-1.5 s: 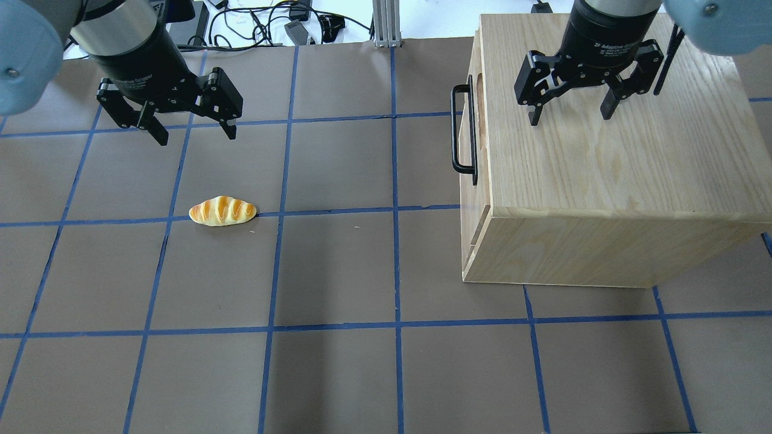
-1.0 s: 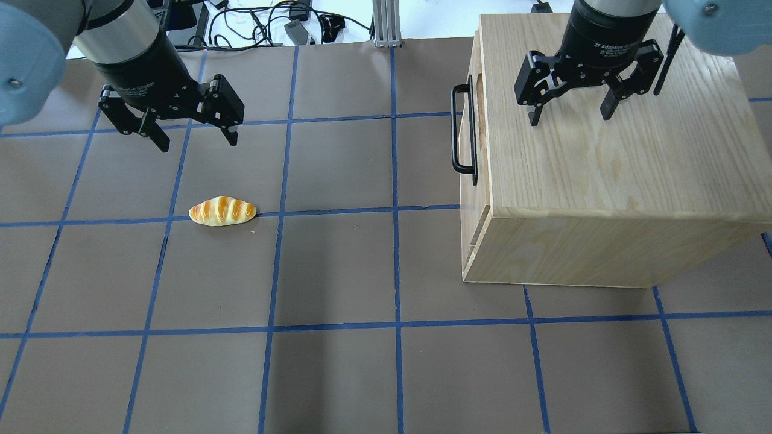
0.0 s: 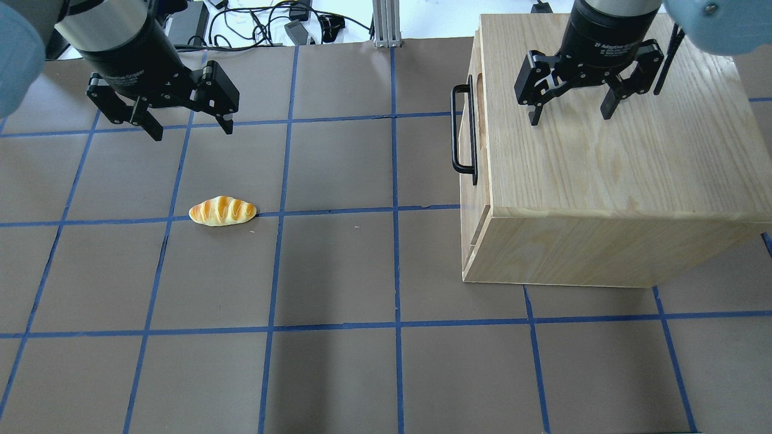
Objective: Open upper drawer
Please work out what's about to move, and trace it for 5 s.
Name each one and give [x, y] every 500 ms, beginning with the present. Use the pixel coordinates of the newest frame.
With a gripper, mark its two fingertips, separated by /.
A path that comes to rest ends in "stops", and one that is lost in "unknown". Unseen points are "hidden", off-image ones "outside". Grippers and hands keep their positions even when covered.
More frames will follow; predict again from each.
robot's left gripper: [164, 136]/[229, 130] [173, 143]/[236, 136] [210, 136]/[270, 125] [261, 130]/[318, 117] [328, 125]/[382, 108] [374, 134]/[426, 120] [397, 138]/[449, 126] [407, 140]/[458, 128] [407, 142]/[458, 131] [403, 140]/[454, 131] [400, 137]/[450, 128]

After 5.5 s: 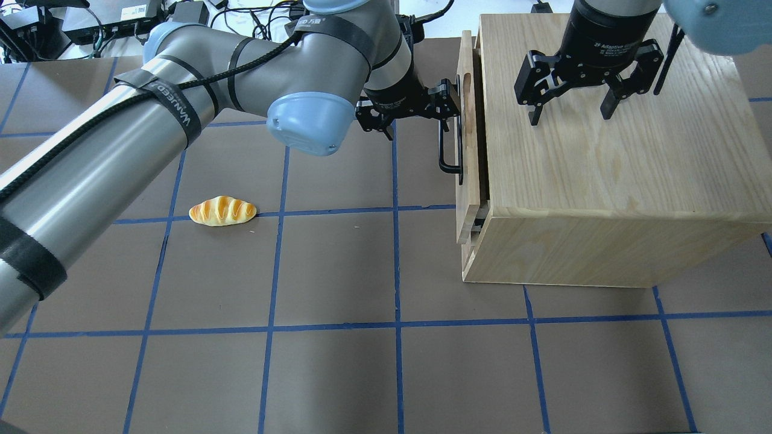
wooden drawer with black handle: [571, 136] [565, 136] [560, 136] [550, 136] [540, 136] [530, 136] [522, 136] [509, 135] [501, 135] [495, 135] [492, 135]
robot's left gripper: [393, 136]/[444, 128] [390, 135]/[440, 127] [384, 132]/[434, 124] [374, 127]/[424, 120] [365, 125]/[415, 117] [355, 123]/[405, 115] [349, 121]/[399, 115] [334, 116]/[383, 110] [326, 113]/[375, 108] [322, 113]/[371, 108] [318, 112]/[367, 107]

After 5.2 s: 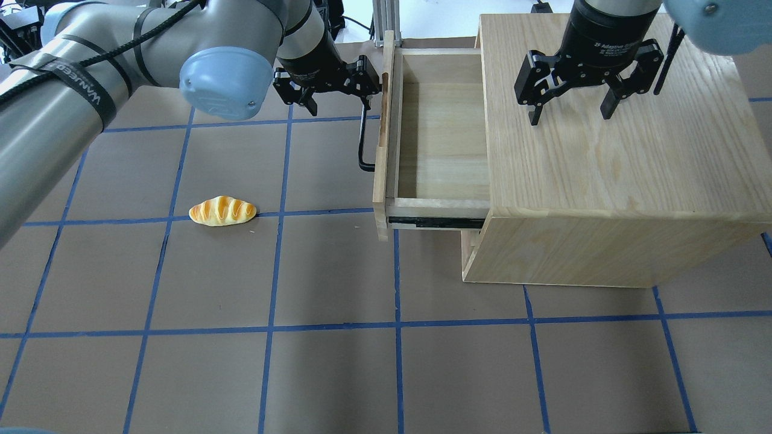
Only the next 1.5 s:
robot's left gripper: [317, 111]/[366, 106] [293, 98]/[346, 90] [231, 91]/[287, 77] [169, 114]/[227, 103]

